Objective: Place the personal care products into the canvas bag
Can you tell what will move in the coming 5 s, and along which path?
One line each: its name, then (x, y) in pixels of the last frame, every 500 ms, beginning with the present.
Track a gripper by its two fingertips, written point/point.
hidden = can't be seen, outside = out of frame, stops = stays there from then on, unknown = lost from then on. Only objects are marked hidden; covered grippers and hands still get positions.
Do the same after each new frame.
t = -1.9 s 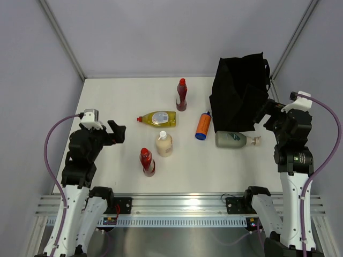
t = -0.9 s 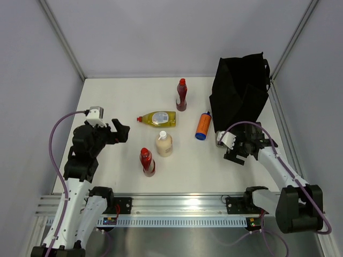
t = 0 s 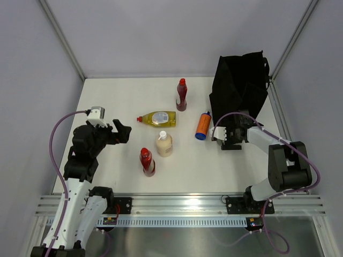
grey-green pump bottle: (235, 140) (232, 151) (227, 144) (225, 103) (243, 56) (241, 77) (243, 82) hidden hidden hidden hidden
robot's left gripper: (113, 127)/(130, 127) (113, 127)/(131, 127) (114, 126)/(132, 127) (117, 124)/(134, 127) (118, 124)/(134, 127) (120, 124)/(136, 128) (146, 112)/(161, 118) (170, 102)/(187, 105) (174, 99)/(191, 100) (179, 92)/(187, 93) (182, 94)/(184, 94)
robot's right gripper: (231, 146)/(230, 129) (231, 160)/(227, 146) (220, 153)/(223, 140) (219, 106)/(226, 94) (239, 41)/(252, 36) (236, 83)/(247, 76) (238, 88)/(250, 82) (232, 90)/(244, 84) (239, 70)/(254, 61) (234, 109)/(247, 97) (234, 114)/(249, 100)

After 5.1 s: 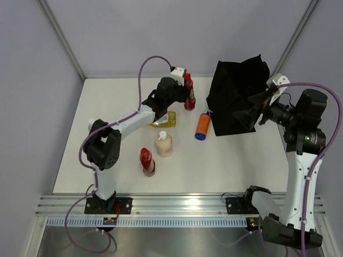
dark red Fairy bottle: (189, 93) (196, 108) (190, 132) (190, 130) (192, 130) (230, 86) (254, 57) (242, 74) (239, 89) (237, 96) (237, 96)
robot's left gripper: (186, 90)/(188, 90) (191, 106)/(192, 109) (186, 125)/(187, 128) (186, 123)/(187, 126) (184, 112)/(187, 126) (152, 87)/(167, 103) (127, 126)/(144, 136) (122, 136)/(139, 143) (120, 144)/(136, 147) (126, 150)/(141, 155) (129, 157)/(144, 160)
robot's right gripper: (234, 112)/(248, 98) (212, 127)/(216, 110) (198, 137)/(196, 122) (192, 146)/(189, 133) (192, 142)/(190, 135) (223, 101)/(227, 95) (253, 68)/(262, 65) (243, 89)/(250, 84) (242, 101)/(254, 91) (243, 75)/(260, 62) (226, 117)/(237, 106)

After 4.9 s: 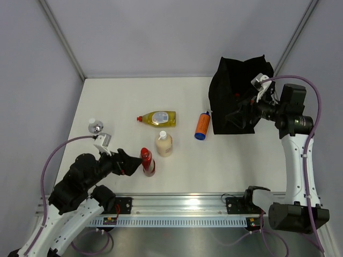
bright red Fairy bottle: (147, 162) (147, 162) (148, 161) (157, 156) (177, 151) (182, 145) (185, 141) (228, 82) (249, 63) (238, 81) (237, 94)
robot's left gripper: (128, 156)/(142, 159) (140, 161)/(156, 164) (145, 154)/(153, 155) (148, 151)/(155, 154) (178, 145)/(183, 152) (182, 141)/(186, 148) (172, 122)/(183, 140) (153, 112)/(170, 127) (142, 127)/(158, 140) (141, 134)/(157, 145) (144, 139)/(161, 145)
robot's right gripper: (226, 116)/(238, 104) (226, 117)/(238, 104) (225, 124)/(236, 110) (209, 152)/(209, 132) (182, 156)/(182, 136) (184, 163)/(180, 148) (186, 154)/(184, 146) (219, 101)/(224, 94) (248, 72)/(256, 66) (243, 98)/(248, 93) (239, 91)/(252, 82)

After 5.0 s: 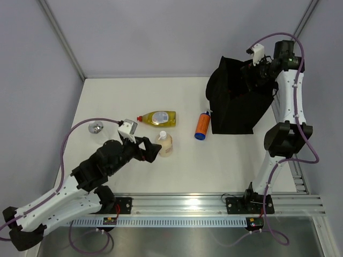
cream pump bottle: (164, 144) (164, 144) (164, 144) (163, 143) (172, 135) (177, 129) (178, 127) stops
robot's left gripper: (144, 139)/(161, 145) (153, 150)/(171, 155) (155, 144)/(173, 148) (159, 138)/(173, 143) (166, 128)/(178, 127) (172, 131)/(182, 126) (176, 128)/(183, 122) (179, 129)/(185, 123) (179, 128)/(185, 122) (178, 129)/(185, 124) (175, 128)/(182, 121)
robot's right gripper: (239, 88)/(253, 79) (238, 92)/(254, 78) (224, 129)/(233, 114) (214, 144)/(220, 126) (185, 143)/(196, 129) (175, 137)/(187, 125) (174, 140)/(185, 127) (181, 142)/(188, 129) (181, 141)/(188, 126) (180, 139)/(184, 129) (180, 140)/(185, 128)

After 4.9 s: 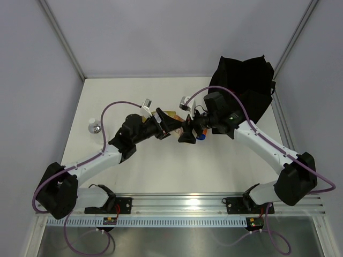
cream pump bottle: (179, 126) (185, 128) (233, 68) (250, 72) (244, 81) (238, 94) (236, 89) stops
silver bottle with white cap: (98, 131) (98, 131) hidden (98, 131) (98, 131) (98, 131) hidden hidden (100, 130) (126, 128) (163, 130)
robot's left gripper: (176, 129)/(183, 123) (160, 115)/(170, 111) (136, 119)/(151, 118) (125, 131)/(142, 130) (115, 142)/(131, 135) (106, 149)/(123, 138) (99, 139)/(116, 130) (92, 136)/(110, 129) (93, 129)/(108, 125) (119, 126)/(130, 124) (161, 130)/(167, 127)
robot's right gripper: (179, 139)/(184, 127) (187, 142)/(192, 130) (226, 80)/(240, 70) (247, 84)/(258, 75) (243, 95)/(252, 86) (245, 80)/(260, 72) (236, 91)/(250, 75) (218, 120)/(224, 107) (217, 123)/(223, 109) (211, 140)/(213, 121) (175, 143)/(184, 126)

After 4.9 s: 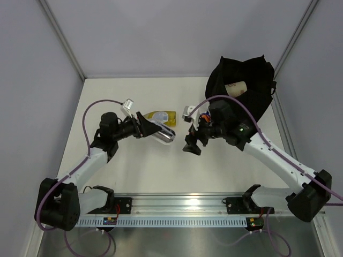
silver bottle with white cap: (160, 131) (169, 129) (171, 129) (191, 115) (240, 74) (251, 70) hidden hidden hidden hidden hidden
orange bottle with blue ends: (203, 126) (203, 126) (203, 126) (203, 126) (203, 126) (203, 126) (203, 126) (203, 126) (203, 126) (198, 129) (194, 135)
robot's left gripper: (154, 128)/(161, 127) (169, 127)/(174, 123) (170, 126)/(175, 121) (157, 107)/(166, 106) (135, 115)/(150, 118) (131, 124)/(147, 128) (157, 127)/(170, 131) (186, 125)/(201, 131) (192, 128)/(206, 132) (196, 129)/(206, 132) (182, 144)/(190, 147)
robot's right gripper: (184, 149)/(189, 131) (168, 138)/(179, 123) (170, 139)/(178, 125) (192, 130)/(200, 118) (247, 66)/(263, 57) (246, 89)/(255, 81) (239, 95)/(249, 86) (248, 67)/(265, 57) (240, 99)/(257, 88) (234, 109)/(249, 99) (221, 129)/(228, 115)

